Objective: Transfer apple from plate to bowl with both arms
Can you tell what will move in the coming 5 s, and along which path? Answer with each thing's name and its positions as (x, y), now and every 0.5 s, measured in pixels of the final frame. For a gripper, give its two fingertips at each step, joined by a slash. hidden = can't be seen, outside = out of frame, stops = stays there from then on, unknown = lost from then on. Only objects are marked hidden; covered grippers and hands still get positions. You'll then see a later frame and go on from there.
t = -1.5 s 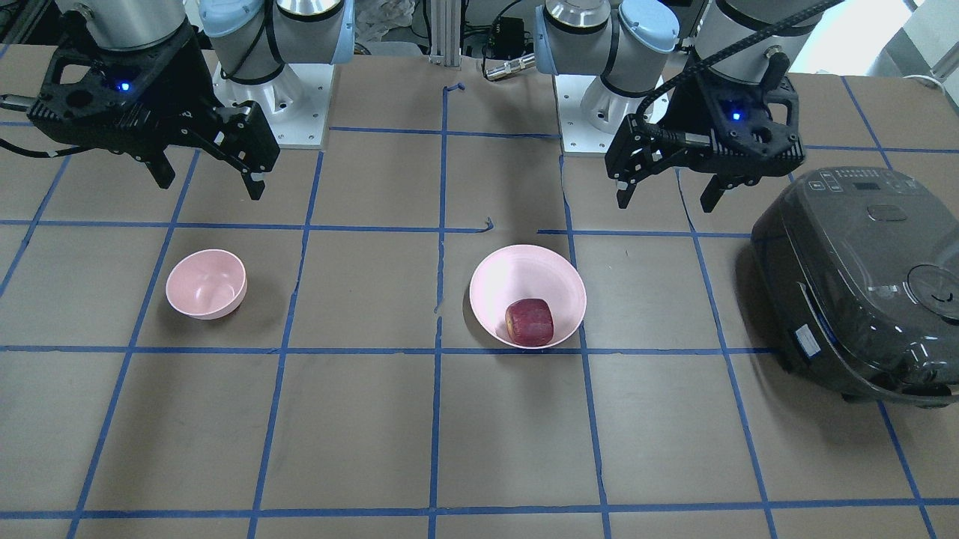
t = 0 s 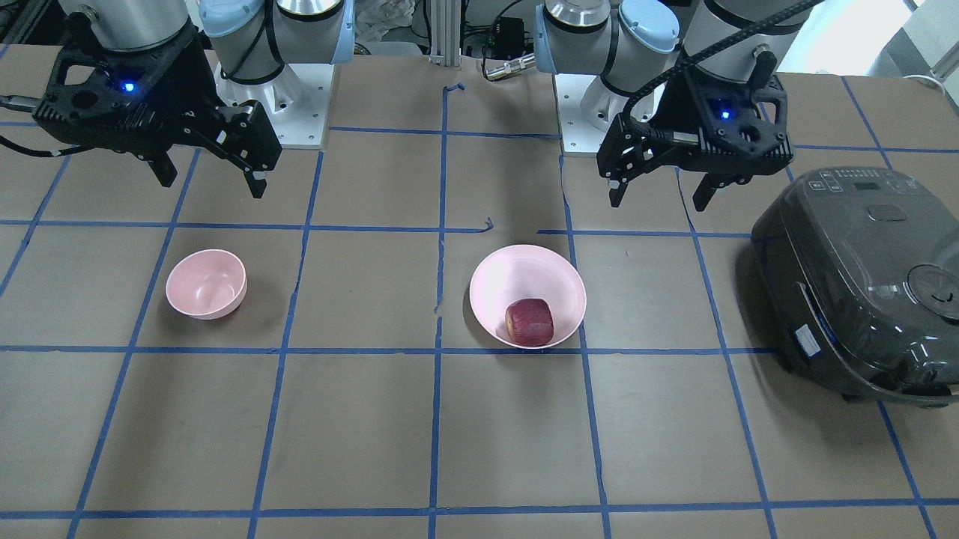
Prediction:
small pink bowl: (205, 284) (205, 284) (205, 284) (205, 284) (205, 284) (205, 285) (205, 285) (210, 286) (261, 289) (313, 292) (345, 290)
robot's left gripper: (688, 204)/(613, 201) (687, 204)/(612, 201) (684, 206)/(610, 203) (625, 256)/(559, 256) (566, 306)/(509, 310) (557, 311)/(505, 318) (551, 318)/(503, 325) (546, 320)/(505, 325) (545, 320)/(506, 324) (548, 315)/(508, 318) (551, 311)/(510, 315)
robot's right gripper: (257, 191)/(176, 180) (258, 190)/(177, 181) (257, 193)/(176, 184) (201, 221)/(125, 214) (185, 277)/(126, 272) (209, 291)/(162, 288) (189, 291)/(180, 291) (180, 294)/(177, 294) (194, 301)/(191, 301) (283, 298)/(280, 297) (326, 291)/(323, 291)

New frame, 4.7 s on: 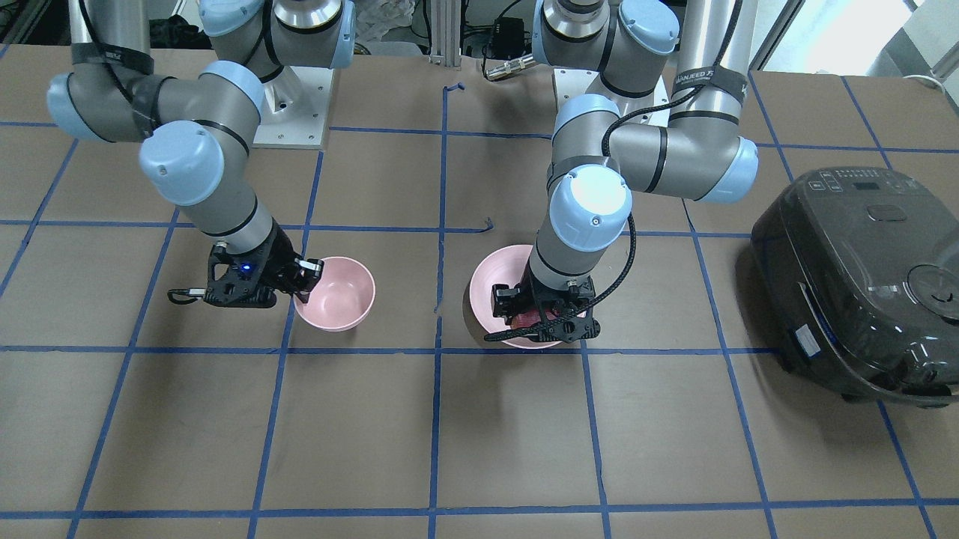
dark red apple: (529, 320) (530, 318) (486, 302) (435, 285) (387, 285) (354, 287) stops
small pink bowl: (334, 293) (353, 288) stops
robot's left gripper: (549, 313)/(508, 316) (549, 310)/(508, 314) (505, 299)/(463, 300) (444, 279)/(401, 278) (391, 270)/(347, 270) (371, 286)/(328, 287) (370, 284)/(329, 286) (383, 285)/(329, 287) (413, 290)/(356, 290) (547, 297)/(485, 292) (644, 209)/(571, 201)
robot's right gripper: (310, 295)/(307, 295) (329, 289)/(327, 289) (333, 295)/(296, 295) (259, 292)/(196, 285) (202, 219)/(128, 208) (246, 186)/(167, 178) stops

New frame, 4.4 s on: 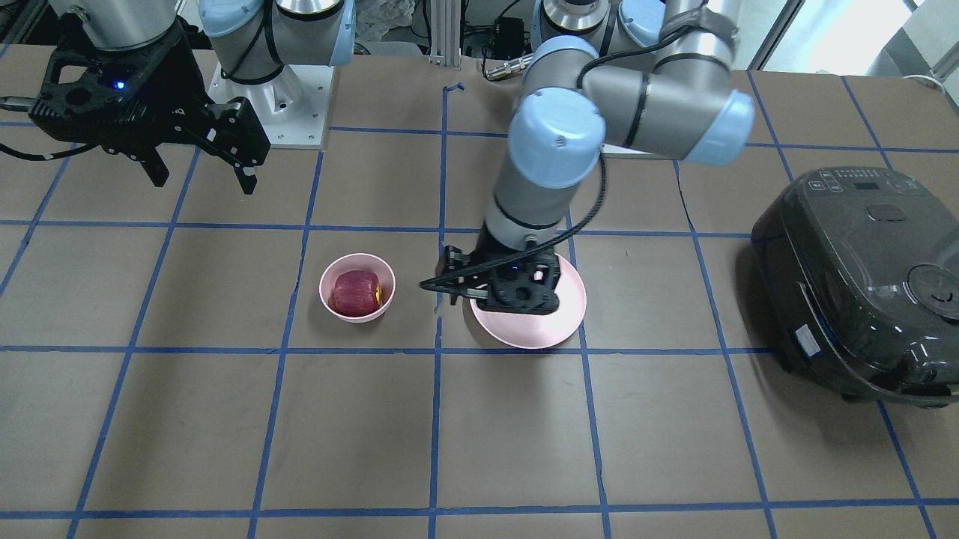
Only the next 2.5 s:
robot's left gripper: (522, 299)/(461, 295) (636, 222)/(564, 214) (678, 178)/(603, 176) (678, 178)/(604, 175) (691, 181)/(617, 180) (689, 184)/(614, 183)

